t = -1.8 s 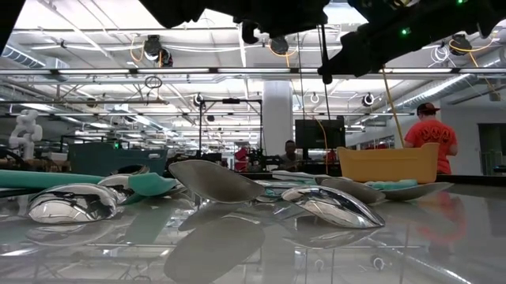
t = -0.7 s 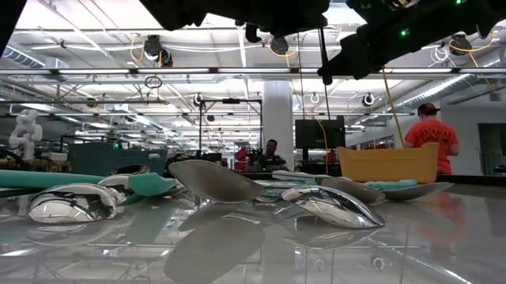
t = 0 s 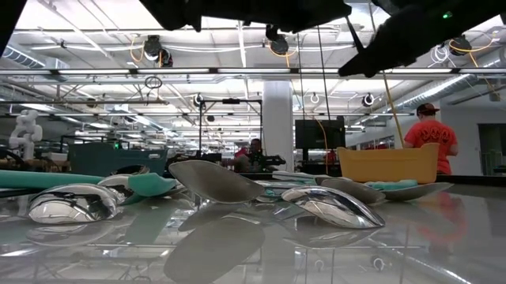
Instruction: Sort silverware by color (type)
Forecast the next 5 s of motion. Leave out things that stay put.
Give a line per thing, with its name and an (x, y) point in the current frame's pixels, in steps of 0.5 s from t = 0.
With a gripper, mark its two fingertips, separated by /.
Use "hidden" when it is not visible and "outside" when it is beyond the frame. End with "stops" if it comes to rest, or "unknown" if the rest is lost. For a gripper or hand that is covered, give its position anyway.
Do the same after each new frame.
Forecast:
small silver spoon: (353, 33) (389, 16) hidden hidden hidden (411, 35) (367, 55) (364, 73) (368, 106) (378, 133) hidden
robot's left gripper: (348, 10)/(348, 10) outside outside outside outside outside (297, 94)/(298, 91) (265, 135)/(265, 137) (251, 100)/(252, 98) (245, 112)/(244, 111) (246, 110)/(245, 109)
robot's right gripper: (336, 85)/(336, 85) (389, 42)/(372, 57) (421, 4)/(386, 32) (398, 20)/(378, 38) (393, 28)/(384, 35) (377, 37)/(377, 38) (359, 88)/(359, 88) (356, 89)/(356, 89) (366, 124)/(366, 124) (380, 150)/(380, 150) (391, 160)/(391, 160)

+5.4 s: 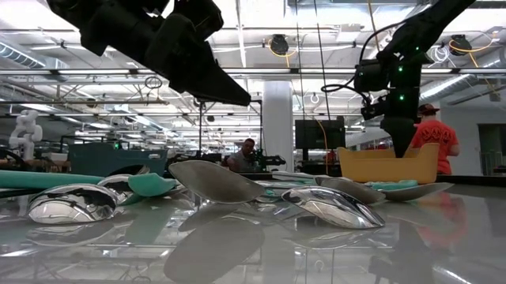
small silver spoon: hidden hidden hidden hidden hidden hidden hidden (115, 154) (170, 91) hidden hidden
robot's left gripper: (251, 102)/(250, 100) (251, 102)/(251, 99) (220, 123)/(224, 122) (136, 129)/(148, 128) (78, 159)/(95, 160) (61, 173)/(82, 174) (71, 191)/(91, 193) (95, 188)/(96, 188) (193, 86)/(194, 86) (271, 5)/(272, 5) outside
robot's right gripper: (392, 162)/(393, 161) (380, 131)/(384, 129) (365, 94)/(364, 99) (353, 91)/(349, 96) (351, 97)/(347, 101) (360, 103)/(354, 106) (358, 98)/(351, 101) (358, 97)/(350, 100) (343, 93)/(337, 96) (310, 43)/(303, 54) (294, 13)/(289, 28)

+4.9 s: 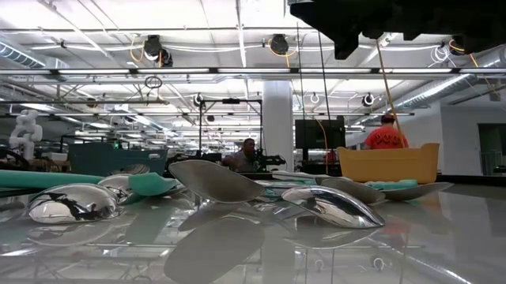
small silver spoon: hidden hidden hidden hidden hidden hidden (336, 55) (352, 94) (373, 137) (382, 147) hidden
robot's left gripper: outside outside outside outside outside outside/(283, 1) (254, 68)/(262, 74) (291, 126)/(298, 130) (302, 118)/(309, 121) (304, 117)/(311, 119) (301, 86)/(308, 86)
robot's right gripper: (294, 12)/(290, 28) (295, 1)/(290, 18) (294, 2)/(290, 18) (291, 16)/(291, 17) (309, 40)/(309, 41) (327, 75)/(327, 75) (337, 96)/(337, 96) (363, 124)/(363, 124) (391, 161)/(391, 161) (409, 163)/(409, 163) (410, 158)/(411, 152)

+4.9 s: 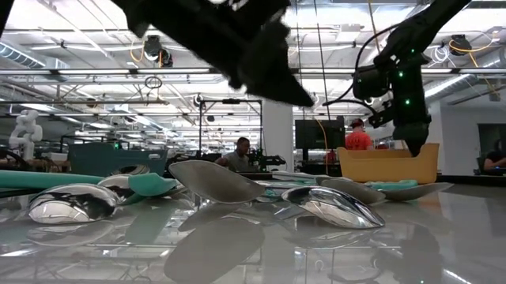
robot's left gripper: (305, 103)/(312, 104) (262, 82)/(268, 81) (219, 105)/(224, 105) (163, 127)/(169, 128) (151, 124)/(151, 127) (161, 134)/(141, 139) (156, 145)/(133, 148) (153, 155)/(129, 160) (149, 168)/(123, 173) (143, 172)/(125, 174) (140, 186)/(136, 187)
robot's right gripper: (412, 162)/(413, 158) (388, 122)/(393, 119) (382, 97)/(383, 100) (378, 88)/(372, 94) (395, 103)/(382, 106) (406, 106)/(387, 107) (407, 107)/(386, 107) (406, 106)/(386, 106) (405, 104)/(385, 104) stops

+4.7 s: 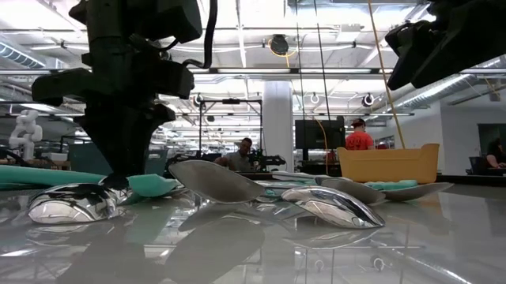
large silver spoon: (67, 185) (84, 167) (101, 149) (119, 131) (194, 83) (222, 51) (231, 46) (238, 46) (243, 44) (248, 46) (252, 47)
shiny silver spoon: (74, 203) (65, 203) (55, 203) (46, 204) stops
robot's left gripper: (139, 177)/(127, 179) (146, 182)/(146, 182) (163, 151)/(163, 151) (207, 99)/(207, 99) (240, 36)/(240, 36) outside outside outside outside (232, 1)/(237, 1) outside
robot's right gripper: (405, 103)/(384, 104) (403, 101)/(383, 102) (402, 99)/(382, 100) (364, 79)/(351, 83) (281, 74)/(284, 83) (253, 80)/(261, 88) (237, 71)/(247, 75) (233, 77)/(244, 79) (234, 85)/(246, 86) (241, 88)/(242, 88) (248, 85)/(249, 85)

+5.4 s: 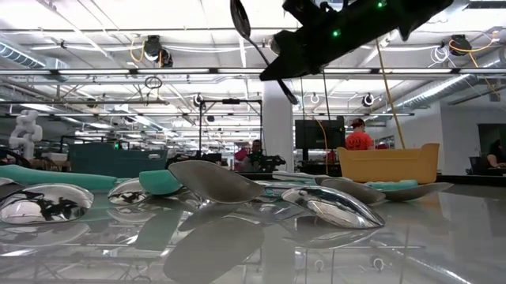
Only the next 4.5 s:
large silver spoon: (262, 51) (291, 62) (340, 84) (366, 104) (383, 124) (389, 138) (388, 151) hidden hidden hidden
robot's left gripper: outside outside (281, 11)/(293, 9) (388, 73)/(406, 74) (352, 70)/(367, 64) (292, 60)/(299, 55) (285, 86)/(291, 89) (263, 120)/(268, 123) (247, 112)/(251, 114) (247, 115)/(249, 117)
robot's right gripper: (261, 86)/(262, 86) (291, 91)/(292, 91) (343, 108)/(343, 107) (371, 124)/(371, 124) (389, 141)/(389, 140) (396, 152)/(396, 151) (395, 165)/(395, 164) (398, 164)/(398, 160) (385, 136)/(386, 130) (358, 110)/(356, 110)

